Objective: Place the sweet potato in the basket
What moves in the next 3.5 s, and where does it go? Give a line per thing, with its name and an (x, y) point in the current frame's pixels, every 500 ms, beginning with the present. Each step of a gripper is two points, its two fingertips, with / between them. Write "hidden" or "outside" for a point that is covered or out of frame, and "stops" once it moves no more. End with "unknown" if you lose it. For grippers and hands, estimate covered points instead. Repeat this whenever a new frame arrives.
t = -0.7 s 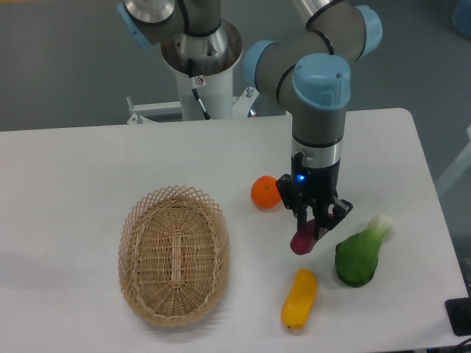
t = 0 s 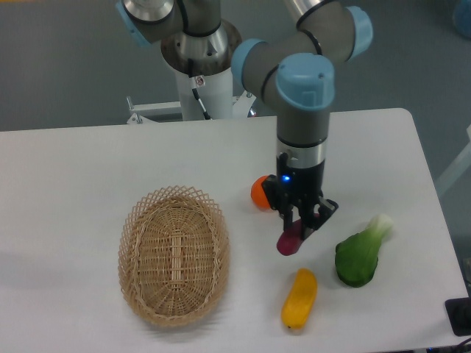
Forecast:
purple sweet potato: (292, 236) (229, 237) (188, 242) (176, 251) (168, 257) stops
gripper: (304, 250)/(291, 243) (244, 239)/(232, 233) (186, 259)/(176, 252) (178, 267)/(165, 257) (186, 272)/(156, 249) (236, 279)/(199, 260) (311, 273)/(266, 256) (340, 236)/(295, 216)

